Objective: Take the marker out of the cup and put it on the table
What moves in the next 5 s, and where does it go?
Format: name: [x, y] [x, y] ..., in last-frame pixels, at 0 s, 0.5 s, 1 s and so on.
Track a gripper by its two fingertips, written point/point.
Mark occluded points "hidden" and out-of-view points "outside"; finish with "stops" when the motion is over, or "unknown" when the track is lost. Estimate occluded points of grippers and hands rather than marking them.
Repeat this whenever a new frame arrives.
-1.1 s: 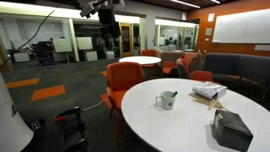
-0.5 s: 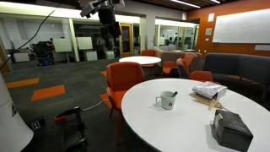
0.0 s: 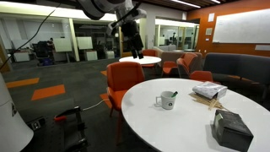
green marker: [170, 99] [170, 99] [170, 99] [170, 99] [170, 99] [170, 99] [170, 98] [169, 92] [172, 97] [178, 116] [179, 129]
gripper: [141, 58]/[135, 58] [164, 78]/[159, 76] [168, 88]/[164, 85] [169, 92]/[167, 89] [171, 95]/[170, 92] [171, 99]/[170, 96] [173, 99]/[173, 99] [172, 91]/[172, 91] [173, 96]/[173, 96] [181, 116]/[181, 116] [190, 107]/[187, 101]

